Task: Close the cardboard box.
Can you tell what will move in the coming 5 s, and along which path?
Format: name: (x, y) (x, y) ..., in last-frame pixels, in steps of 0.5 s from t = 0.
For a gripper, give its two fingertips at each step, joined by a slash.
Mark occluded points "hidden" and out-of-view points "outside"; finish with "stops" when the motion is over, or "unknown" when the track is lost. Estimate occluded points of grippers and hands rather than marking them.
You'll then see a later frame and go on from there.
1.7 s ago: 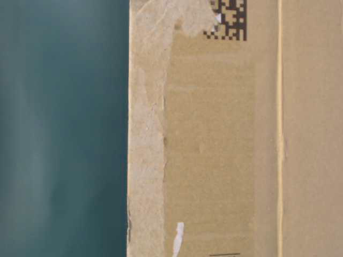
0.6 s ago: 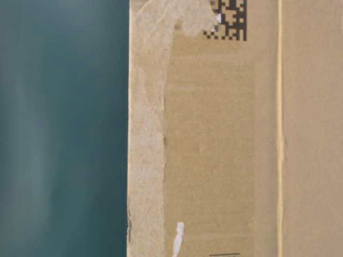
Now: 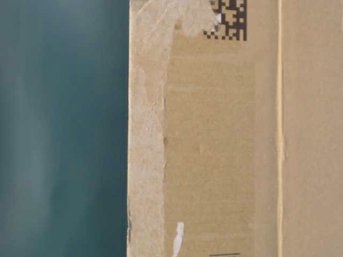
cardboard box: (236, 128) (236, 128) (236, 128) (236, 128) (236, 128) (236, 128) (236, 128) (236, 128) (236, 128) (241, 128) (250, 129)
left gripper: outside outside outside outside outside (226, 185)/(226, 185) (230, 185)/(230, 185) (231, 185)/(231, 185) (232, 185)/(232, 185) (232, 185)/(232, 185) (226, 171)/(227, 172)
right gripper: outside outside outside outside outside outside (185, 54)/(185, 54) outside outside outside (197, 36)/(205, 33)

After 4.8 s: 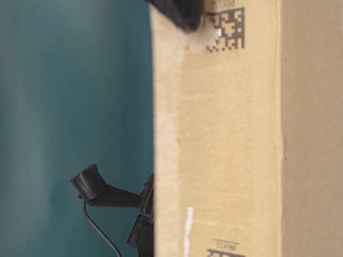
cardboard box: (248, 128) (254, 131) (259, 133) (260, 134) (260, 134) (260, 134) (259, 134) (252, 134) (276, 131) (280, 131) (280, 131)
left gripper: (232, 185)/(232, 185) (217, 151)/(219, 152) (202, 117)/(206, 119) (129, 112)/(135, 115) (135, 149)/(139, 152) (185, 155)/(186, 158) (181, 155)/(182, 158) (160, 149)/(162, 153) (209, 154)/(210, 158) (225, 153)/(229, 157) (226, 162)/(230, 167)
right gripper: (188, 31)/(196, 29) (211, 43)/(219, 41) (234, 55)/(242, 52) (238, 58)/(246, 55) (238, 59)/(245, 56) (237, 60)/(245, 57) (237, 60)/(245, 57) (237, 60)/(245, 57) (237, 60)/(245, 57) (237, 61)/(245, 57) (228, 66)/(236, 63)

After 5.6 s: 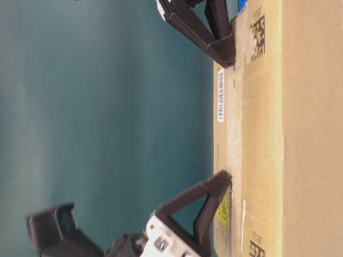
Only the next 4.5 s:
left gripper: (226, 172)/(230, 176) (195, 220)/(204, 225) (206, 249)/(215, 253) (229, 246)/(237, 250) (229, 244)/(237, 249) stops

